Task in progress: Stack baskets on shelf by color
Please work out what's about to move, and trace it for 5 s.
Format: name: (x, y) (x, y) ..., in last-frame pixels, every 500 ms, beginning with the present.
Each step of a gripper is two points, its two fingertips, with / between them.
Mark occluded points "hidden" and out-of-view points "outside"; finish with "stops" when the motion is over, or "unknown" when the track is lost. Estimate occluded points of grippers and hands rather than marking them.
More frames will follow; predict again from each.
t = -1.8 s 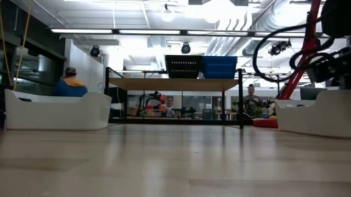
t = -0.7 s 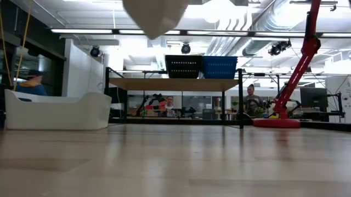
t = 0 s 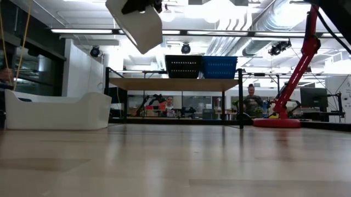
white plastic basket: (135, 23) (140, 38) (143, 43) (144, 45) (144, 46) (144, 46) (144, 46) (137, 60) (141, 63) stops
robot's right gripper: (124, 11)/(124, 11) (131, 34)/(131, 34) (134, 42)/(134, 42) (134, 43)/(134, 43) (135, 44)/(135, 44) (135, 44)/(135, 44) (135, 44)/(135, 44) (135, 44)/(138, 46) (136, 38)/(139, 40) (152, 17)/(153, 19) (198, 18)/(198, 19)

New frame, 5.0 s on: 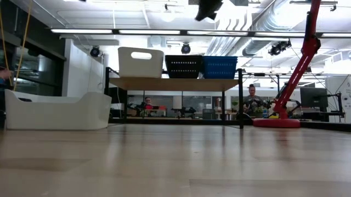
white plastic basket: (58, 111) (58, 111) (58, 111) (58, 111) (58, 111) (58, 111) (58, 111) (58, 111) (58, 111) (43, 97) (77, 31)
robot's left gripper: outside (127, 37)/(127, 37) (131, 66)/(131, 66) (127, 60)/(127, 60) (117, 34)/(117, 34) (95, 11)/(95, 11) (98, 41)/(99, 36) (100, 82)/(110, 78) (92, 106)/(102, 108) (81, 81)/(81, 81) outside
robot's right gripper: (198, 18)/(198, 19) outside outside outside outside outside outside outside stops

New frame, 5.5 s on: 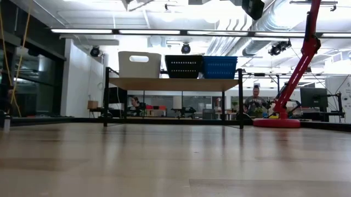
white plastic basket: (135, 0) (142, 16) (144, 37) (143, 41) (142, 45) (142, 50) (142, 53) (142, 55) stops
robot's left gripper: outside (122, 20)/(122, 20) (123, 40)/(123, 40) (120, 41)/(120, 41) (122, 46)/(121, 46) (125, 42)/(121, 43) (128, 29)/(121, 32) (127, 2)/(127, 1) (132, 20)/(132, 20) (133, 54)/(133, 54) (133, 55)/(133, 55)

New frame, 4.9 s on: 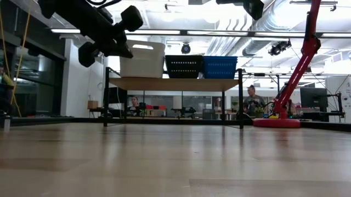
white plastic basket: (142, 65) (137, 65) stops
white plastic basket: (142, 55) (137, 56) stops
robot's left gripper: (133, 56)/(133, 56) (126, 55)/(126, 55) (122, 34)/(122, 34) (62, 4)/(59, 1) outside outside outside outside outside outside outside

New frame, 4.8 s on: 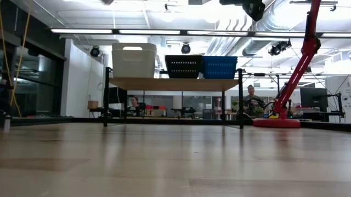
white plastic basket: (103, 0) (118, 14) (129, 27) (132, 31) (135, 30) (133, 32) (130, 37) (131, 46) stops
robot's left gripper: outside outside (143, 13)/(143, 13) (148, 15)/(148, 15) (150, 13)/(150, 13) (151, 13)/(151, 14) (149, 14)/(148, 17) outside/(147, 1) outside (127, 36)/(127, 36) (137, 55)/(137, 55)

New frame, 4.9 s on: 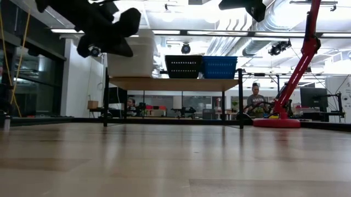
robot's left gripper: (133, 55)/(133, 55) (143, 53)/(143, 53) (129, 47)/(129, 47) (120, 45)/(120, 45) outside outside outside (82, 16)/(82, 16) (86, 29)/(86, 29) stops
robot's right gripper: (220, 7)/(220, 7) (219, 8)/(219, 8) (219, 8)/(219, 8) (219, 8)/(219, 8) (219, 8)/(219, 8) outside outside outside outside (275, 10)/(275, 10) (279, 30)/(279, 30)

